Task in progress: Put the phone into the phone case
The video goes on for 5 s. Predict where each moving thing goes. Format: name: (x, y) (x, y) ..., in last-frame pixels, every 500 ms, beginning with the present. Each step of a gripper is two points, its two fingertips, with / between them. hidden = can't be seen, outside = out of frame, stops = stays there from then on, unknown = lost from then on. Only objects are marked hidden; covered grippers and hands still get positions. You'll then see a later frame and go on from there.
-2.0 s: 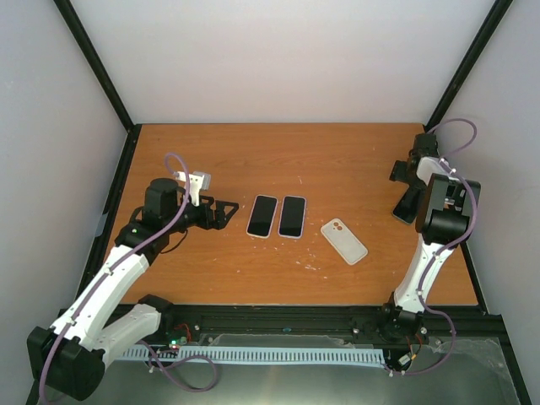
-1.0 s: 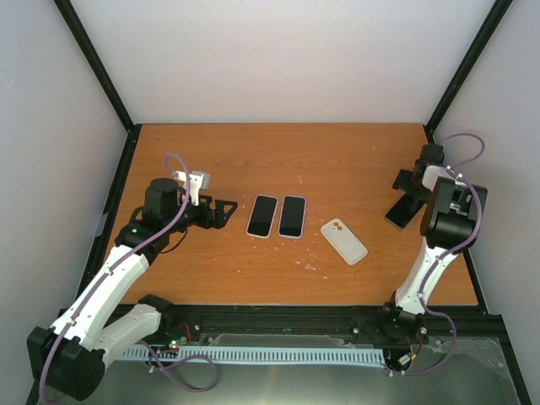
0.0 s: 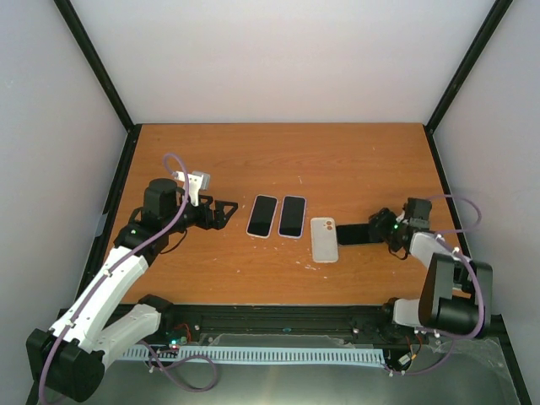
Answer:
black phone: (360, 234) (335, 245) (335, 245) (335, 245) (335, 245) (335, 245) (336, 243) (335, 237) (335, 231) (343, 232) (341, 234)
white phone case: (324, 240) (299, 238) stops
phone in lavender case: (292, 217) (281, 213) stops
robot's left gripper: (212, 199)/(236, 205) (212, 199)/(236, 205) (213, 199)/(237, 206) (212, 198)/(236, 205) (212, 198)/(236, 205) (212, 198)/(236, 205) (209, 198)/(234, 203) (222, 221)/(241, 217) (259, 226)/(272, 224) (280, 233)/(290, 232) (289, 239)/(293, 239)
robot's right gripper: (370, 219)/(384, 236) (343, 232)/(360, 247) (327, 214)/(347, 210) (326, 237)/(341, 219) (329, 250)/(341, 231) (326, 255)/(338, 235) (326, 252)/(339, 235) (322, 242)/(341, 233) (320, 232)/(341, 231) (333, 223)/(355, 225) (330, 228)/(351, 232)

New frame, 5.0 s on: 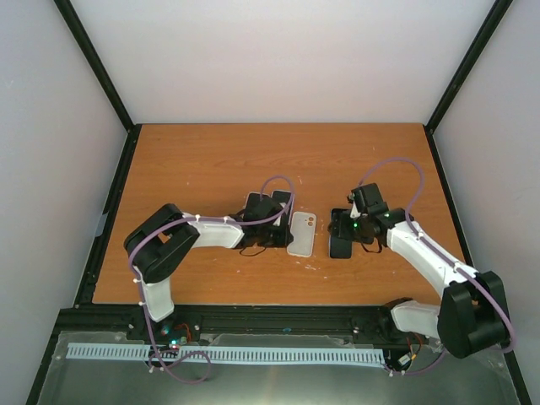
black phone: (341, 234) (324, 245) (306, 244) (297, 247) (292, 249) (292, 252) stops
white phone case: (301, 235) (289, 247) (290, 256) stops
robot's left gripper: (289, 239)/(292, 239) (276, 254)/(278, 254) (271, 262)/(282, 259) (254, 250)/(268, 244) (254, 248)/(268, 244) (256, 248)/(269, 244) (257, 248)/(271, 244) (262, 242)/(273, 240) (267, 241)/(277, 240) (273, 247)/(282, 246) (278, 250)/(283, 249)
robot's right gripper: (330, 228)/(351, 233) (315, 237)/(334, 244) (298, 236)/(315, 246) (291, 235)/(307, 249) (285, 238)/(301, 252) (285, 242)/(302, 256) (284, 240)/(304, 256) (295, 238)/(314, 251) (305, 243)/(317, 250) (301, 247)/(311, 252) (298, 246)/(305, 249)

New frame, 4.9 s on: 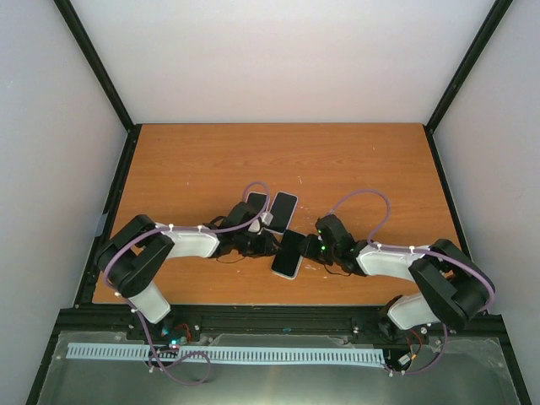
black phone: (289, 253) (290, 254) (290, 254) (291, 254) (292, 253) (290, 253) (287, 252) (285, 251) (287, 253) (289, 254) (271, 239)
white phone case: (289, 256) (290, 255) (290, 255) (291, 255) (292, 254) (290, 254) (287, 253) (285, 252) (287, 253) (289, 255) (271, 239)
robot's left gripper: (277, 250)/(283, 249) (281, 249)/(284, 248) (279, 249)/(286, 248) (276, 258)/(280, 258) (278, 260)/(280, 260) (276, 259)/(280, 258) (274, 258)/(279, 257) (272, 255)/(278, 254) (274, 259)/(279, 258) (271, 254)/(283, 252) (248, 218)/(262, 214)
robot's right gripper: (298, 246)/(305, 249) (298, 247)/(305, 249) (298, 245)/(306, 249) (296, 256)/(304, 260) (295, 255)/(302, 259) (293, 253)/(299, 260) (290, 250)/(295, 257) (283, 250)/(287, 257) (286, 260)/(287, 262) (288, 261)/(289, 262) (268, 243)/(269, 244)

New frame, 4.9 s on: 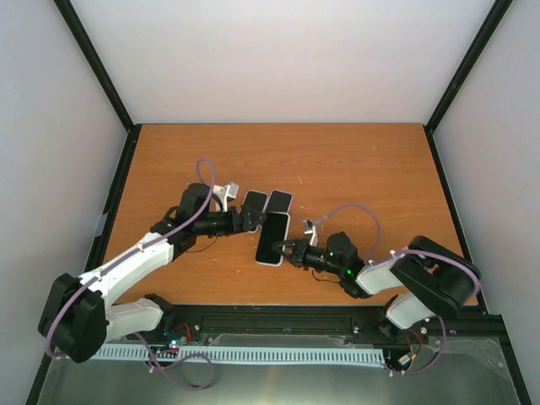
black phone: (273, 239) (264, 239) (266, 234) (260, 235) (260, 237) (261, 239) (261, 242) (261, 240) (266, 226) (266, 215) (265, 213)
white phone case: (273, 239) (264, 239) (266, 234) (260, 235) (260, 237) (261, 239) (261, 242) (261, 240) (266, 226) (266, 215) (265, 213)
robot's left gripper: (250, 221)/(265, 217) (247, 214)/(257, 212) (246, 213)/(255, 213) (251, 220)/(254, 219) (251, 219)/(251, 217) (250, 220)/(250, 219) (249, 220)/(250, 217) (250, 218)/(251, 216) (251, 228)/(253, 222) (253, 237)/(255, 230) (255, 234)/(255, 233)
robot's right gripper: (273, 246)/(274, 247) (266, 246)/(268, 247) (268, 243)/(269, 243) (262, 245)/(262, 245) (263, 245)/(263, 245) (265, 249)/(265, 249) (265, 250)/(265, 250) (266, 250)/(266, 250) (269, 233)/(270, 233) (268, 222)/(269, 223) (266, 221)/(266, 223)

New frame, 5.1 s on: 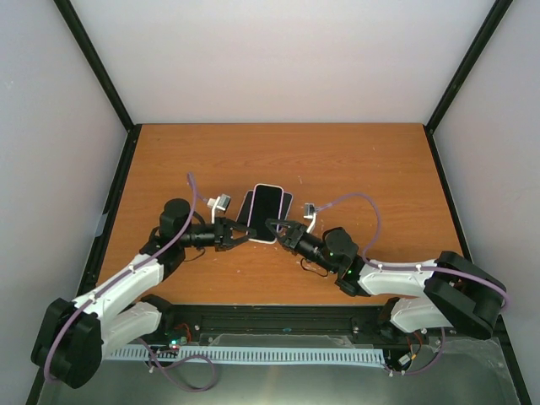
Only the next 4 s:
black phone: (265, 213) (275, 220) (295, 223) (312, 225) (307, 225) (306, 229) stops
white phone case: (265, 213) (275, 220) (295, 223) (312, 225) (307, 225) (306, 229) stops
robot's left gripper: (255, 233)/(255, 233) (249, 232)/(257, 224) (237, 222)/(253, 215) (232, 224)/(251, 218) (232, 224)/(251, 217) (230, 222)/(249, 216) (219, 206)/(241, 200) (191, 184)/(216, 182) (184, 183)/(211, 181)
robot's right gripper: (266, 222)/(267, 223) (273, 226)/(274, 228) (306, 224)/(308, 226) (311, 229)/(314, 231) (306, 229)/(309, 231) (303, 223)/(315, 233) (322, 213)/(344, 224) (351, 205)/(378, 211) (352, 208)/(378, 214)

